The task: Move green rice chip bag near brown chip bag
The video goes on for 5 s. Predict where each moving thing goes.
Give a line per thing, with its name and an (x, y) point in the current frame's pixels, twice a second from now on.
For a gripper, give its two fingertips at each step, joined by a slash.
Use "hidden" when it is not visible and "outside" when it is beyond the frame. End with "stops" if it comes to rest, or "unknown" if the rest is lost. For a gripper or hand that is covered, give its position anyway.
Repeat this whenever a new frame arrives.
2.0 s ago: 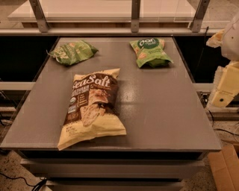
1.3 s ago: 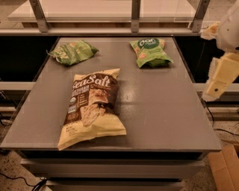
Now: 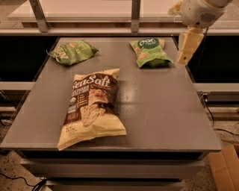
green rice chip bag: (151, 53) (151, 53) (151, 53) (151, 53) (151, 53) (151, 52) (151, 52) (148, 47) (148, 42) (148, 38) (149, 34)
robot gripper: (168, 13)/(178, 66) (162, 5)/(174, 56) (153, 6)/(167, 54) (150, 15)/(162, 59) (149, 21)/(159, 63) (148, 27)/(157, 65) (149, 33)/(156, 65) (149, 39)/(153, 54) (150, 38)/(151, 44) (149, 27)/(151, 32) (149, 15)/(151, 20)

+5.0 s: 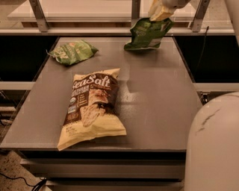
green rice chip bag: (149, 34) (149, 27) (150, 19) (152, 24) (155, 28) (156, 45) (156, 61) (152, 64) (149, 65) (147, 66) (146, 71)
robot gripper: (149, 15)/(151, 20) (149, 5)/(151, 9) (150, 0)/(152, 0) (153, 1)/(156, 3) (157, 1)/(160, 7) (156, 19)/(159, 24) (156, 37)/(159, 42) (153, 47)/(157, 52) (151, 51)/(154, 56) (148, 55)/(151, 60) (147, 63)/(150, 68)

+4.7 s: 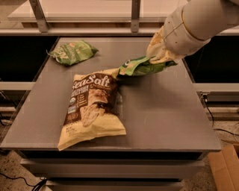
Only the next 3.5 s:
green rice chip bag: (147, 66) (145, 74) (143, 82) (141, 87) (139, 92) (137, 96) (136, 99) (135, 102)
robot gripper: (147, 57)/(150, 62) (146, 66)/(149, 71) (145, 75)/(149, 81) (142, 82)/(146, 88) (140, 89)/(143, 95) (137, 94)/(141, 101) (131, 82)/(148, 114) (126, 63)/(158, 127)

